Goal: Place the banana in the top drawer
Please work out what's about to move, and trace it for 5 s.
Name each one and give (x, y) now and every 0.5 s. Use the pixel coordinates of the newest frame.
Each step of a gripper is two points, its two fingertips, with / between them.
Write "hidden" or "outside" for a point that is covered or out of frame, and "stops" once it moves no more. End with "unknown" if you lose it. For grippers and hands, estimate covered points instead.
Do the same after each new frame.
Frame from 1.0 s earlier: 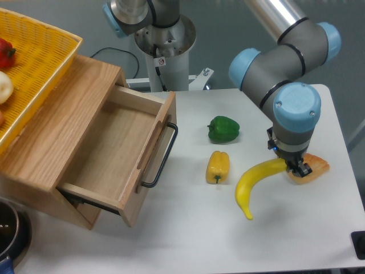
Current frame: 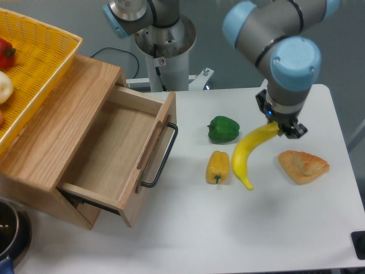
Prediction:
yellow banana: (250, 149) (227, 121) (201, 103) (170, 100) (136, 102) (129, 117) (122, 131) (118, 137) (117, 142) (113, 149) (112, 150)
gripper: (280, 129)/(272, 121) (258, 99)/(249, 92) (225, 81)/(215, 74) (200, 80)/(189, 73) (165, 81)/(154, 73) (155, 91)/(145, 84) (152, 108)/(142, 101) (147, 111)/(137, 104) (148, 116)/(138, 109) (142, 124)/(131, 117) (142, 124)/(132, 118)

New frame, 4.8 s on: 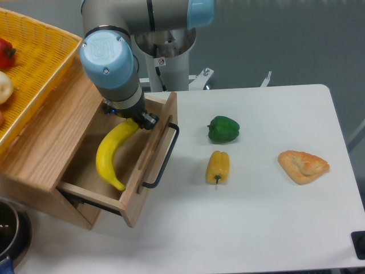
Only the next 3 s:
yellow banana: (112, 150) (111, 149) (115, 149) (119, 149) (121, 150) (123, 149) (124, 148)
gripper: (142, 124)/(132, 118) (141, 123)/(130, 116) (139, 121)/(129, 114) (142, 123)/(127, 112) (149, 127)/(121, 107) (149, 120)/(121, 100) (172, 111)/(141, 92)

